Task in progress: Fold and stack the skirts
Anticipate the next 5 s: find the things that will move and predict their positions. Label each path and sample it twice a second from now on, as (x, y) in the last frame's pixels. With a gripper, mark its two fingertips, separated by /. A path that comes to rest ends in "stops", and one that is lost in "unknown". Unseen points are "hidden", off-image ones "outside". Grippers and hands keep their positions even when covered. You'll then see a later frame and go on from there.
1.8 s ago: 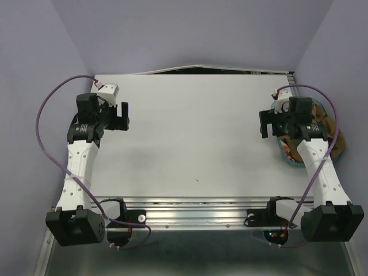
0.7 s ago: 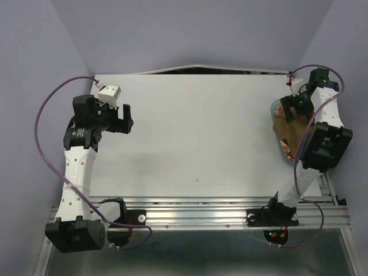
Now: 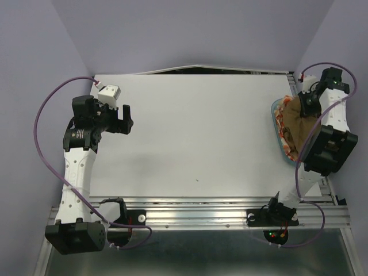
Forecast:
brown pleated skirt: (307, 126) (308, 94) (279, 89) (203, 124) (196, 140) (196, 143) (194, 143) (192, 143) (190, 145) (190, 148) (190, 141)
robot's left gripper: (113, 118)/(133, 122) (110, 116)/(130, 120) (107, 111)/(127, 114) (114, 106)/(133, 113) (132, 119)/(146, 128) (151, 122)/(161, 127) (131, 116)/(145, 117) (131, 113)/(144, 118) (155, 113)/(164, 126) (159, 137)/(162, 154) (162, 156)/(160, 175)
robot's right gripper: (305, 116)/(305, 115) (337, 59)/(339, 59) (307, 23)/(308, 22) (201, 101)/(202, 101) (199, 129)/(208, 124) (199, 138)/(207, 130) (175, 153)/(182, 143) (180, 127)/(180, 127) (219, 143)/(219, 143) (224, 151)/(224, 151) (225, 128)/(225, 128)

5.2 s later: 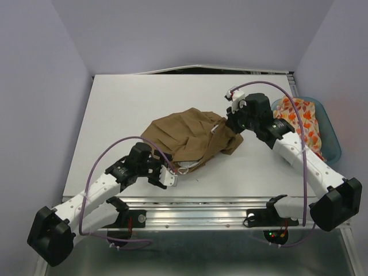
brown pleated skirt: (190, 137) (192, 136) (197, 131) (205, 114) (201, 93) (196, 72) (193, 65) (194, 99) (194, 126) stops
robot's left gripper: (169, 157)/(167, 175) (183, 160)/(181, 178) (180, 156)/(180, 156) (156, 92)/(156, 92) (143, 85)/(143, 85) (146, 64)/(146, 64) (151, 29)/(151, 29) (156, 122)/(156, 122) (156, 131)/(162, 150) (138, 106)/(150, 110) (142, 110)/(151, 106)
robot's right gripper: (226, 122)/(226, 122) (226, 114)/(226, 114) (228, 107)/(228, 107) (241, 72)/(241, 72) (237, 68)/(237, 68) (224, 50)/(224, 50) (232, 21)/(232, 21) (220, 120)/(220, 120) (221, 146)/(225, 125) (203, 116)/(208, 109) (188, 150)/(191, 144)

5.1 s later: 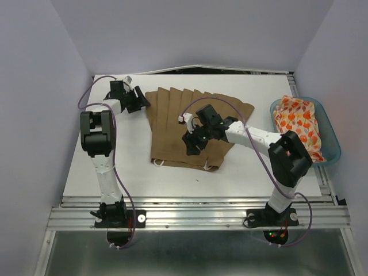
brown pleated skirt: (194, 126) (194, 126) (194, 126) (195, 127) (199, 125) (192, 124) (188, 124) (186, 122) (185, 121) (182, 117) (182, 117)
robot's left gripper: (142, 108)/(150, 104) (147, 106)/(154, 102) (146, 106)/(152, 102) (153, 101)/(153, 101) (177, 84)/(177, 84) (137, 86)/(144, 84) (129, 95)/(139, 96) (156, 148)/(159, 149) (141, 130)/(145, 131) (139, 102)/(148, 109) (158, 145)/(160, 150)
robot's right gripper: (186, 154)/(191, 145) (156, 150)/(165, 141) (150, 153)/(157, 149) (157, 144)/(157, 144) (181, 141)/(181, 141) (153, 139)/(159, 137) (188, 121)/(195, 117) (206, 159)/(211, 156) (192, 175)/(195, 170) (210, 113)/(216, 109) (205, 121)/(212, 117)

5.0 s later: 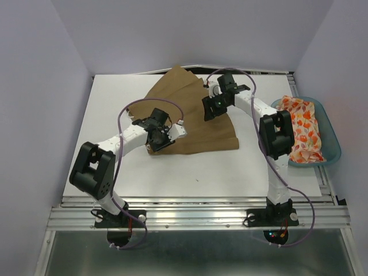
brown pleated skirt: (182, 117) (182, 119) (182, 119) (182, 119) (189, 129) (201, 148) (202, 152) stops
robot's left gripper: (158, 144)/(161, 149) (151, 156)/(151, 156) (152, 141)/(155, 151) (154, 123)/(160, 129) (156, 125)/(162, 129) (177, 142)/(181, 148) (173, 146)/(178, 153) (163, 99)/(171, 106) (165, 108)/(172, 115) (161, 112)/(168, 118) (167, 116)/(167, 116)
robot's right gripper: (205, 120)/(212, 116) (213, 129)/(220, 124) (227, 143)/(233, 130) (218, 135)/(222, 130) (209, 159)/(211, 155) (205, 166)/(206, 162) (224, 123)/(228, 118) (219, 98)/(227, 85) (217, 108)/(221, 95) (218, 108)/(218, 108) (221, 102)/(221, 102)

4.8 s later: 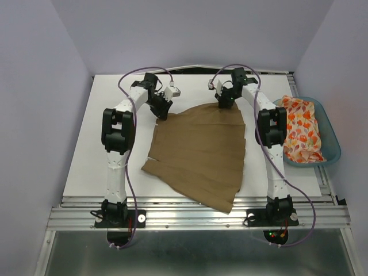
brown pleated skirt: (202, 154) (205, 145) (202, 146) (202, 145) (200, 141) (195, 130) (196, 137) (196, 143) (193, 144) (195, 149) (194, 148)
robot's left gripper: (165, 117)/(166, 119) (165, 117)/(165, 117) (147, 119)/(155, 123) (153, 104)/(160, 111) (157, 115)/(157, 115) (151, 105)/(151, 105) (151, 128)/(151, 128) (154, 147)/(154, 147) (150, 124)/(150, 124) (152, 161)/(152, 161) (153, 165)/(154, 167)
robot's right gripper: (220, 107)/(220, 107) (218, 89)/(218, 89) (200, 88)/(200, 88) (200, 86)/(200, 86) (201, 84)/(201, 84) (205, 72)/(205, 72) (215, 106)/(215, 106) (217, 137)/(217, 137) (216, 109)/(216, 109) (222, 158)/(222, 158) (220, 166)/(220, 166)

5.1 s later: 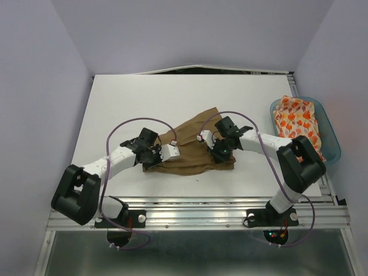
brown pleated skirt: (194, 147) (184, 125) (183, 123) (182, 123) (181, 123) (183, 116) stops
robot's left gripper: (154, 163)/(154, 164) (158, 151)/(160, 155) (163, 133)/(173, 149) (165, 141)/(173, 150) (164, 148)/(169, 154) (169, 153)/(172, 156) (174, 134)/(181, 140) (179, 140)/(184, 145) (180, 144)/(186, 149) (179, 147)/(181, 149) (182, 146)/(182, 146)
robot's right gripper: (217, 160)/(217, 160) (214, 118)/(215, 117) (219, 103)/(231, 92) (214, 139)/(222, 138) (213, 127)/(219, 128) (210, 104)/(216, 106) (214, 110)/(221, 116) (190, 138)/(195, 142) (186, 145)/(188, 146) stops

